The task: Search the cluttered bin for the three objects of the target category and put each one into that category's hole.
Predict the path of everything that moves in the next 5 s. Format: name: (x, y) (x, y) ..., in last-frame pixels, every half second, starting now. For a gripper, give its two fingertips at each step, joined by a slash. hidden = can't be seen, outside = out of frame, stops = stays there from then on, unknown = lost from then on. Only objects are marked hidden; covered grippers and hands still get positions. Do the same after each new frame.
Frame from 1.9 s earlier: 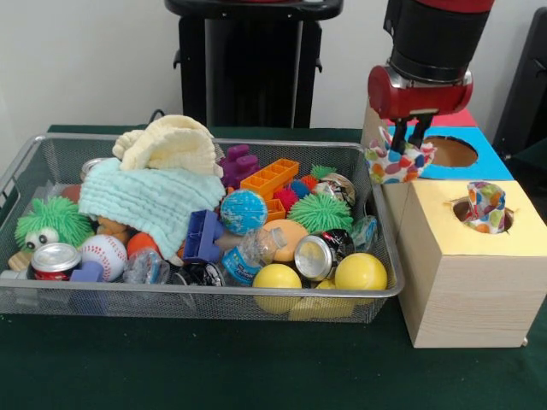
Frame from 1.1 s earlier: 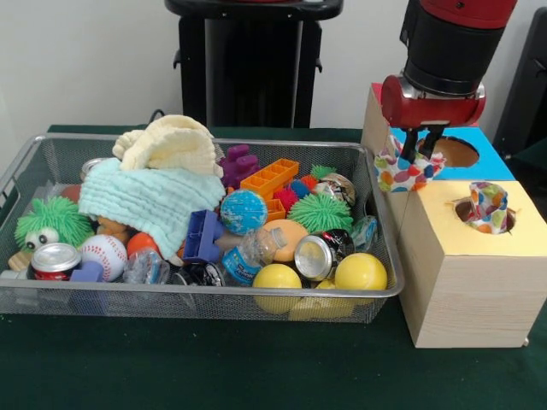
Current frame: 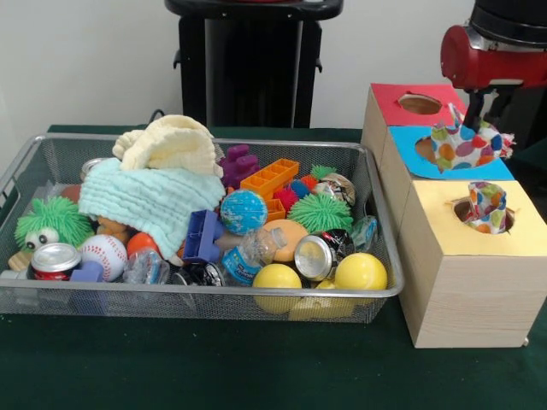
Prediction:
polka-dot cloth: (468, 145) (475, 171) (469, 205) (473, 216) (481, 217) (485, 216) (482, 219) (478, 223) (475, 226) stops
polka-dot cloth: (486, 208) (486, 210) (490, 213) (496, 215) (498, 215) hidden hidden hidden hidden hidden hidden
gripper: (468, 146)/(468, 146) (474, 174)/(474, 174) (466, 211)/(466, 211) (467, 221)/(467, 221) (480, 222)/(480, 222) (486, 221)/(486, 221) (478, 240)/(477, 240) (464, 267)/(464, 267) (464, 270)/(464, 270) (477, 269)/(455, 270) (477, 269)/(455, 270)

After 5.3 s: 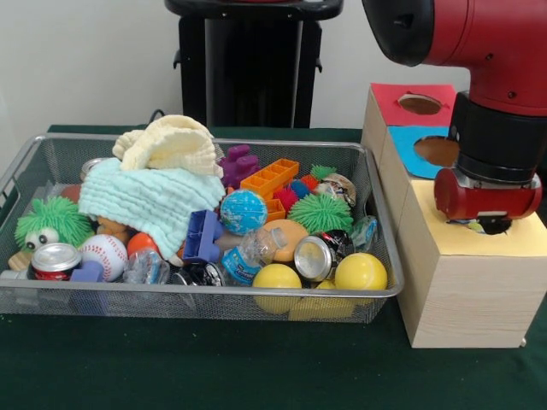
polka-dot cloth: (473, 225) (471, 225) (468, 223) (466, 220) (469, 204) (469, 199) (465, 202) (447, 214) stops
gripper: (477, 268)/(454, 269) (462, 264)/(462, 264) (452, 260)/(452, 260) (452, 245)/(452, 245) (458, 196)/(458, 196) (455, 189)/(455, 189) (463, 184)/(427, 183) (461, 183)/(425, 181) (460, 183)/(425, 181) (457, 183)/(426, 181) (442, 182)/(442, 182)

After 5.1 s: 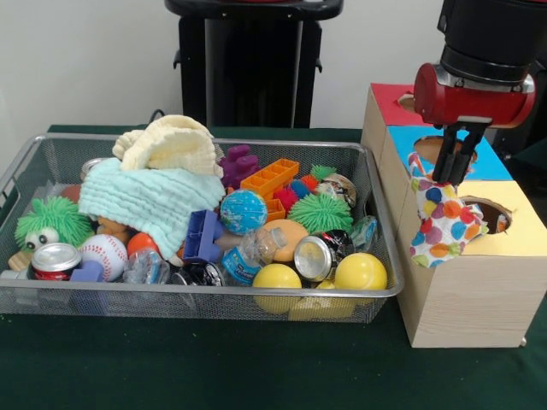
polka-dot cloth: (445, 216) (448, 212) (458, 198) (461, 195) (459, 197) (454, 202) stops
gripper: (441, 182)/(441, 182) (441, 182)/(441, 182) (474, 176)/(474, 176) (523, 162)/(523, 162) (528, 161)/(528, 161) (517, 164)/(490, 165) (512, 164)/(478, 165) (498, 157)/(498, 157) (498, 153)/(498, 153) (480, 79)/(480, 79) (446, 19)/(446, 19)

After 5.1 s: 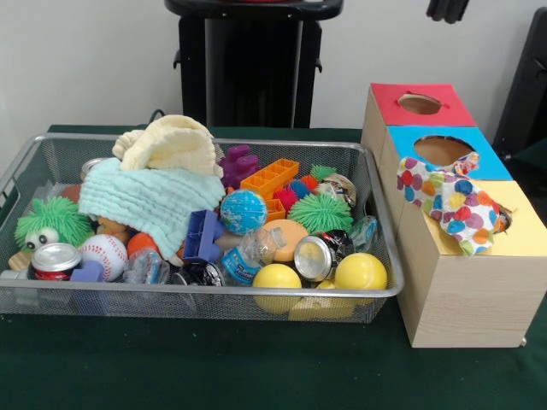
gripper: (429, 21)/(429, 21) (396, 73)/(396, 73) (401, 122)/(401, 122) (402, 158)/(402, 158) (400, 192)/(400, 192) (401, 206)/(401, 206) (406, 206)/(406, 206) (423, 205)/(423, 205) (432, 211)/(432, 211) (439, 218)/(439, 218) (435, 217)/(435, 217)

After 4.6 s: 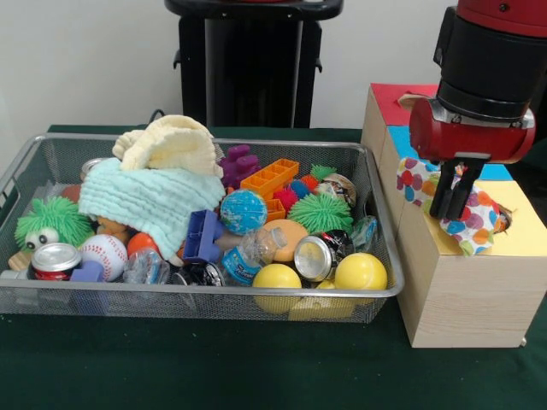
polka-dot cloth: (452, 200) (452, 200) (452, 199) (455, 197) (465, 190) (472, 187) (472, 189) (468, 193) stops
gripper: (439, 218)/(439, 218) (435, 217)/(435, 217) (433, 215)/(433, 215) (441, 213)/(441, 213) (459, 210)/(459, 210) (475, 207)/(475, 207) (468, 211)/(468, 211) (458, 225)/(458, 225) stops

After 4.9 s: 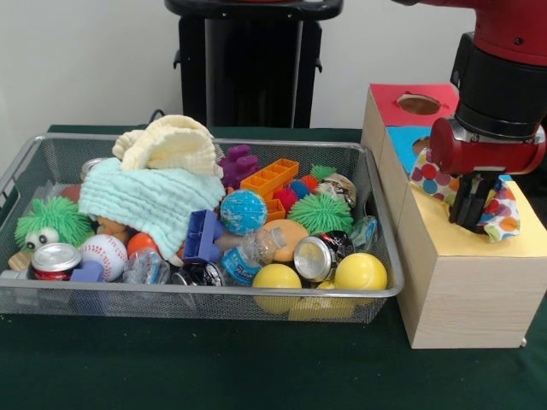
gripper: (458, 224)/(458, 224) (458, 224)/(458, 224) (458, 223)/(458, 223) (453, 204)/(453, 204) (445, 148)/(445, 148) (454, 128)/(454, 128) (452, 131)/(452, 131) (455, 132)/(455, 132) (468, 131)/(468, 131) (470, 134)/(470, 134) (465, 144)/(465, 144)

